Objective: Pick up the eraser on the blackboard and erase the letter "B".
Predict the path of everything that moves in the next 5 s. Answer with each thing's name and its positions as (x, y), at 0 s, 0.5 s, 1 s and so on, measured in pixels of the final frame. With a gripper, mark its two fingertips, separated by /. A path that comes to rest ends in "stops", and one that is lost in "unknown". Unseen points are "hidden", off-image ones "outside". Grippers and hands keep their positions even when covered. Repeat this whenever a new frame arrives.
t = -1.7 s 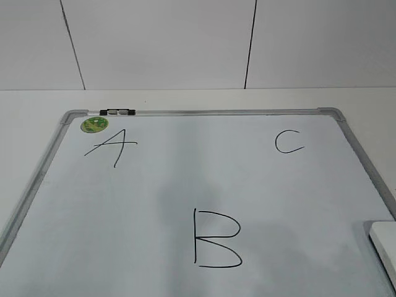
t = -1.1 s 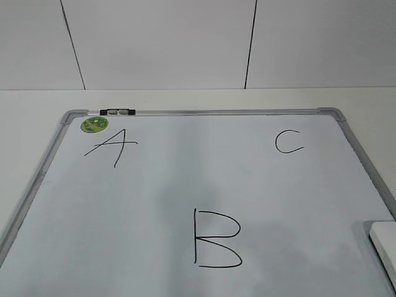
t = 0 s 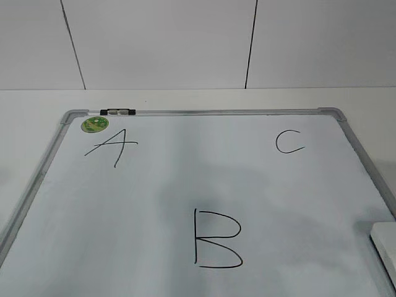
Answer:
robot's left gripper: outside outside outside outside/(9, 163) (27, 157)/(41, 158) (40, 160)/(53, 161) (45, 167)/(53, 167) (49, 167)/(51, 167) stops

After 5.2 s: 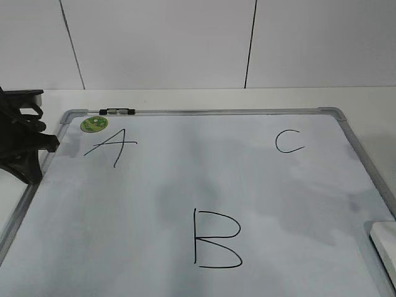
white board eraser: (395, 260) (395, 260) (395, 260) (395, 260) (395, 260) (394, 258) (382, 248) (371, 238) (337, 232) (289, 228) (206, 248)
robot's right gripper: outside outside (392, 263)/outside (386, 266)/outside (387, 286)/outside (385, 282)/outside (384, 278)/outside (374, 255)/outside (297, 231)/(334, 223) (265, 242)/(298, 231) (195, 270)/(226, 245)

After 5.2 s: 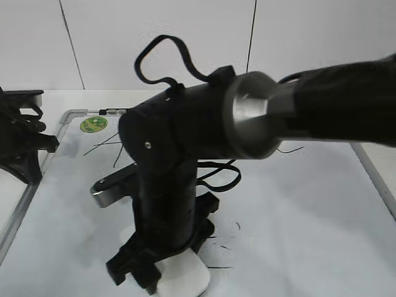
white board eraser: (165, 261) (179, 248) (222, 206) (252, 180) (262, 207) (252, 216) (256, 231) (252, 231) (249, 232) (246, 234) (246, 230)
robot's right gripper: (156, 292)/(189, 261) (161, 273)/(194, 245) (223, 222)/(252, 204) (230, 195)/(262, 178) (240, 224)/(273, 206) (236, 239)/(267, 221) (237, 253)/(269, 236) (230, 242)/(262, 227) (228, 246)/(263, 229) (230, 248)/(264, 230) (228, 241)/(262, 224)

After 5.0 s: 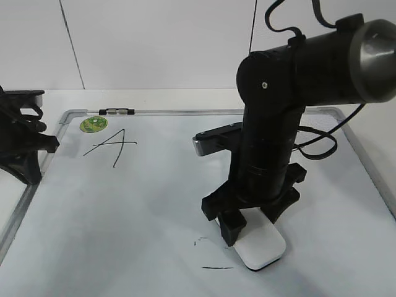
white board eraser: (246, 230) (247, 231) (245, 234) (216, 254) (208, 254) (239, 228) (205, 245) (169, 264) (179, 261) (225, 241) (267, 224)
robot's right gripper: (228, 242)/(262, 224) (230, 245)/(264, 227) (232, 245)/(263, 228) (202, 267)/(236, 247) (181, 292)/(215, 265) (223, 241)/(255, 225) (245, 223)/(276, 211) (179, 267)/(212, 242) outside/(170, 270) (206, 244)/(237, 225) (258, 237)/(290, 223)

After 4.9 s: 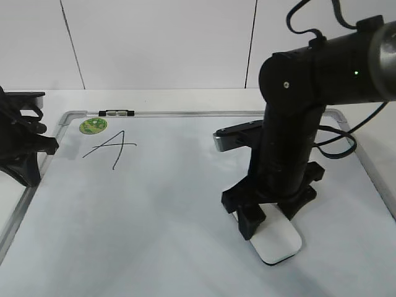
white board eraser: (264, 225) (283, 219) (208, 238) (200, 244) (263, 207) (278, 201) (234, 229) (225, 233) (286, 187) (342, 160) (371, 157)
robot's right gripper: (251, 239)/(282, 224) (278, 229)/(311, 219) (192, 249)/(225, 235) (184, 263)/(219, 248) (249, 223)/(280, 214) (269, 213)/(300, 206) (214, 259)/(244, 238) (181, 277)/(214, 254) (230, 206)/(266, 193) (338, 160)/(377, 158) (352, 160)/(386, 157)

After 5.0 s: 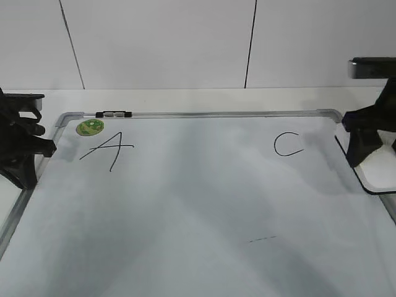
white board eraser: (371, 157) (363, 170) (363, 169) (360, 176) (357, 182) stops
robot's left gripper: (44, 173)/(46, 173) (44, 173)/(46, 173) (44, 173)/(46, 173) (44, 173)/(46, 173) (44, 173)/(46, 173) (44, 173)/(46, 173) (44, 173)/(46, 173) (38, 158)/(52, 160) (35, 147)/(50, 148) (5, 137)/(22, 137) outside
robot's right gripper: (352, 160)/(386, 157) (342, 175)/(376, 172) (341, 173)/(375, 172) (340, 181)/(374, 179) (338, 183)/(373, 181) (340, 183)/(379, 181) (336, 147)/(373, 147) (344, 126)/(382, 127) (364, 105)/outside outside outside

